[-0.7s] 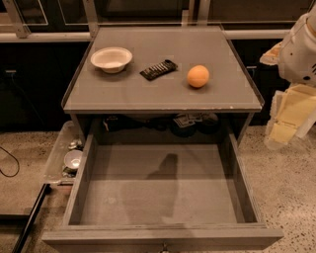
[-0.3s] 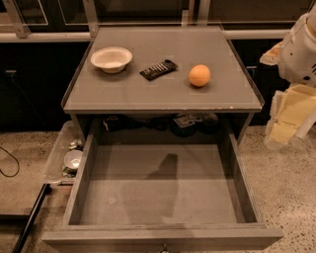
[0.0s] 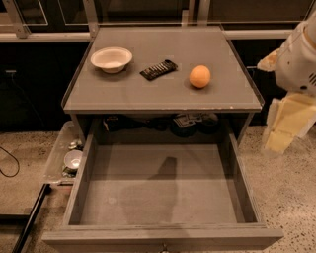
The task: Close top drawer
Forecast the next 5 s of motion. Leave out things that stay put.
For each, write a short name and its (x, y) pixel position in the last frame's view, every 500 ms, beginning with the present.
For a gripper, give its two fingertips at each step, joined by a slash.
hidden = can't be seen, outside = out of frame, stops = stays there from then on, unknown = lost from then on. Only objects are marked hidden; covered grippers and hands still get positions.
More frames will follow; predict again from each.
robot gripper with yellow fingers: (258, 67)/(267, 155) (243, 82)/(242, 191) (231, 104)/(227, 205) (222, 133)/(220, 199) (217, 168)/(218, 178) (216, 173)/(217, 184) (220, 205)/(221, 215) (230, 235)/(230, 243) (228, 244)/(228, 250) (221, 246)/(222, 251) (221, 245)/(222, 251)

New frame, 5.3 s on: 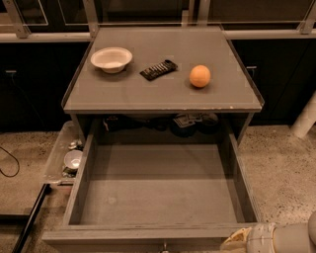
grey wooden top drawer: (162, 184) (162, 172) (162, 160) (161, 150) (161, 144) (161, 141) (162, 140) (162, 135) (161, 125) (161, 122) (161, 121)
robot gripper with yellow fingers: (221, 245)/(222, 251) (218, 225)/(219, 244) (218, 206)/(218, 217) (220, 188)/(220, 192) (221, 179)/(222, 183) (222, 175)/(222, 180) (218, 172)/(216, 182) (214, 162)/(210, 182) (213, 146)/(211, 178) (217, 135)/(213, 185) (220, 120)/(221, 178)

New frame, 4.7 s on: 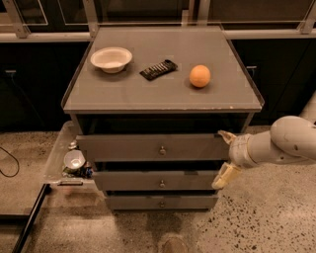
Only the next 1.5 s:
robot gripper with yellow fingers: (218, 132)/(213, 187) (221, 114)/(225, 174) (224, 96)/(236, 161) (226, 85)/(243, 153)

